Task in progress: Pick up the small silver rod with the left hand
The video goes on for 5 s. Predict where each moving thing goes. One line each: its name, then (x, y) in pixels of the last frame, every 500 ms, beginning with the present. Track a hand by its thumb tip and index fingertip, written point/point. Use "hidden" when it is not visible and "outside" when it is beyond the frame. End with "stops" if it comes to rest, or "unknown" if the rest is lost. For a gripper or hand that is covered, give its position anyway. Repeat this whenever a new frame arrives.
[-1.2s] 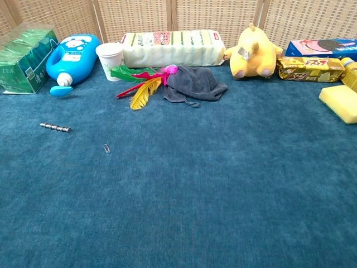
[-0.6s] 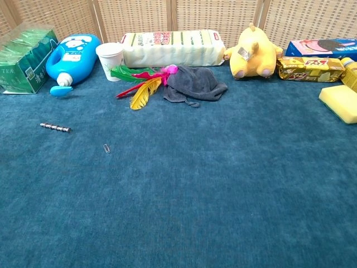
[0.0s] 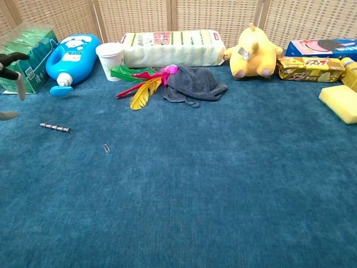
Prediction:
small silver rod: (56, 127) (56, 127) (56, 127) (56, 127) (56, 127) (57, 127) (56, 128) (56, 129) (54, 123) (57, 110) (73, 105)
left robot hand: (18, 114)/(22, 99) (31, 117)/(35, 109) (32, 123)/(36, 115) (38, 126)/(42, 119) (43, 126)/(46, 119) (45, 127)/(49, 121) (46, 128)/(49, 122) (46, 128)/(49, 123) (43, 119)/(46, 114) (45, 102)/(49, 97) (62, 96)/(66, 91)

